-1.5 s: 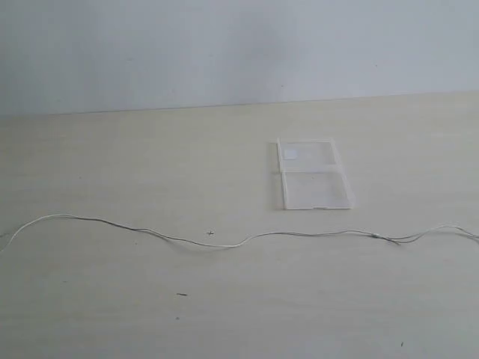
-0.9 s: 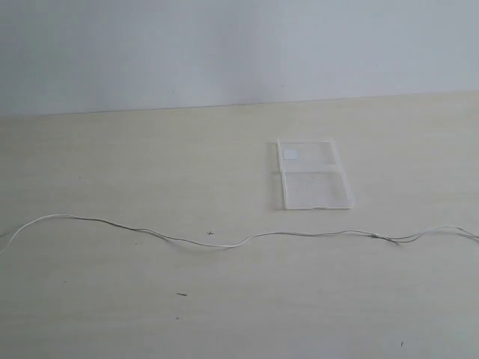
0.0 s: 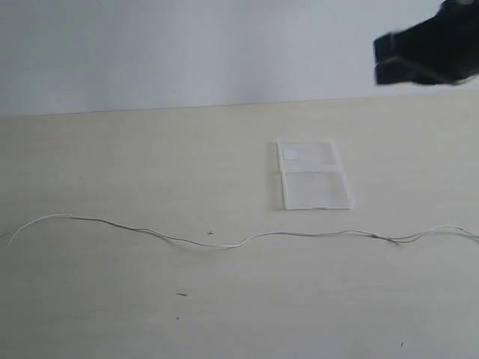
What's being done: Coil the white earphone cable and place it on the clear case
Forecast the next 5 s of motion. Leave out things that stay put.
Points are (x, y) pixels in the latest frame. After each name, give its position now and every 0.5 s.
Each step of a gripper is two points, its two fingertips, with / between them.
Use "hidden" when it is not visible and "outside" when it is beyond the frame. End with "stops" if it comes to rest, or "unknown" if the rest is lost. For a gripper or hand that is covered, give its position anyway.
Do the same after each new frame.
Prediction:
white earphone cable: (247, 236) (247, 236) (247, 236) (247, 236) (247, 236) (247, 236) (269, 212) (323, 151) (311, 116) (281, 118) (310, 123)
robot's right gripper: (375, 77)/(375, 77) (269, 195)/(269, 193) (249, 260)/(245, 227) (230, 260)/(231, 228) (231, 261)/(233, 229) (217, 267)/(222, 235) (227, 230)/(227, 229) outside outside stops

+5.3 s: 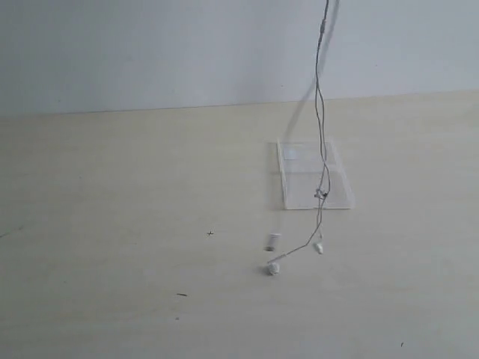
white earphone cable: (313, 131) (260, 138) (287, 135) (283, 137) (286, 135) (282, 128) (252, 100) (185, 68) (72, 126) (74, 121) (77, 116)
robot's left gripper: outside outside (144, 154)/(156, 162) (218, 135)/(264, 155) (264, 124)/(314, 150) (287, 133)/(330, 153) (277, 77)/(278, 77) outside (1, 27)/(1, 27) outside outside
robot's right gripper: outside outside outside outside outside outside outside outside (223, 115)/(265, 75) (198, 106)/(249, 65) (100, 136)/(144, 77)

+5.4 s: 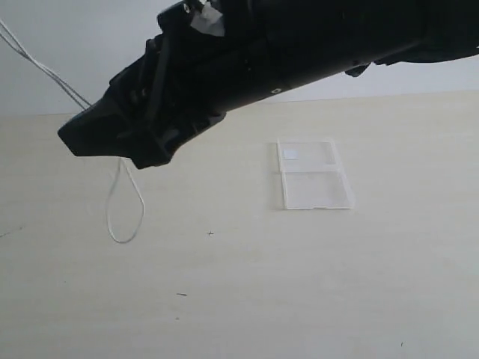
white earphone cable: (79, 112) (70, 124) (62, 130) (61, 135) (64, 135) (64, 135) (68, 132) (90, 116) (51, 118) (66, 116) (83, 116)
robot's left gripper: outside outside outside outside outside outside outside outside outside outside (46, 47)/(47, 47)
robot's right gripper: (65, 141)/(112, 94) (27, 117)/(75, 68) (16, 132)/(59, 82) outside/(39, 91) outside/(36, 93) outside/(36, 94) outside/(41, 94) (2, 138)/(49, 94) outside (69, 159)/(72, 156) (109, 119)/(112, 116)

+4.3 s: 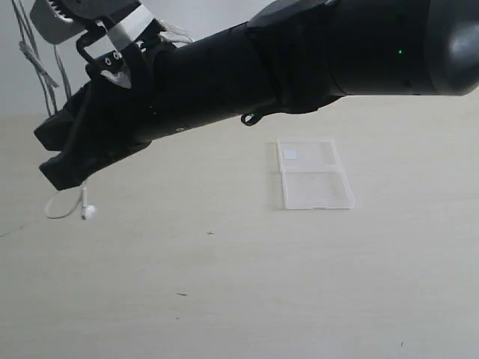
white earphone cable: (60, 116) (76, 116) (93, 116) (74, 122) (74, 123) (81, 123) (82, 126) (94, 125) (123, 122) (159, 123) (188, 137)
robot's left gripper: outside (28, 13)/(29, 13) (64, 56)/(65, 56) outside outside outside outside outside (50, 35)/(51, 36) (73, 84)/(74, 84) (89, 120)/(90, 120)
robot's right gripper: (37, 142)/(40, 139) (90, 149)/(93, 146) (115, 106)/(118, 102) (69, 138)/(73, 135) (52, 118)/(58, 113) (35, 135)/(63, 112) (27, 120)/(48, 105) (46, 129)/(48, 127) (124, 103)/(126, 101) (145, 101)/(147, 99) (180, 109)/(182, 107)

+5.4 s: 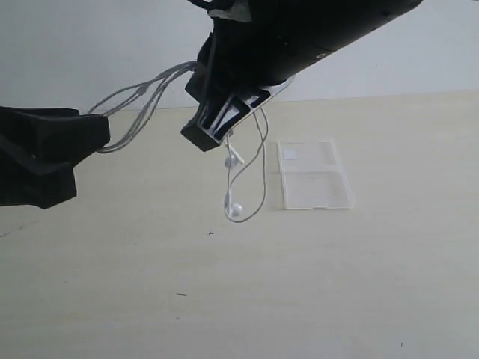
white earphone cable: (206, 131) (262, 131) (313, 100) (312, 79) (311, 153) (312, 165) (313, 172) (316, 177) stops
robot's left gripper: (81, 120)/(113, 128) (72, 109)/(123, 121) (111, 126)/(111, 126) (44, 186)/(45, 186) (41, 224)/(41, 224) (54, 231)/(55, 231) (66, 246)/(67, 246) (70, 248)/(71, 248) (66, 245)/(67, 245) stops
robot's right gripper: (196, 95)/(197, 93) (254, 104)/(255, 102) (316, 77)/(318, 75) (310, 50)/(311, 50) (312, 132)/(313, 131) (317, 157)/(318, 157) (312, 185)/(313, 185) (295, 162)/(330, 153) (339, 125)/(373, 112) (422, 141)/(423, 141) (441, 143)/(441, 143)

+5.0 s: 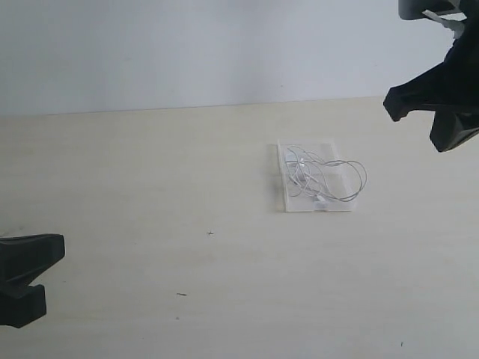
robot's left gripper: (66, 245)/(67, 245) (66, 245)/(67, 245) (66, 245)/(67, 245) (66, 245)/(67, 245) (66, 245)/(67, 245) (66, 245)/(67, 245) (66, 245)/(67, 245) (66, 245)/(67, 245) (57, 233)/(58, 234) outside outside
robot's right gripper: (441, 143)/(441, 143) outside outside outside outside outside outside stops

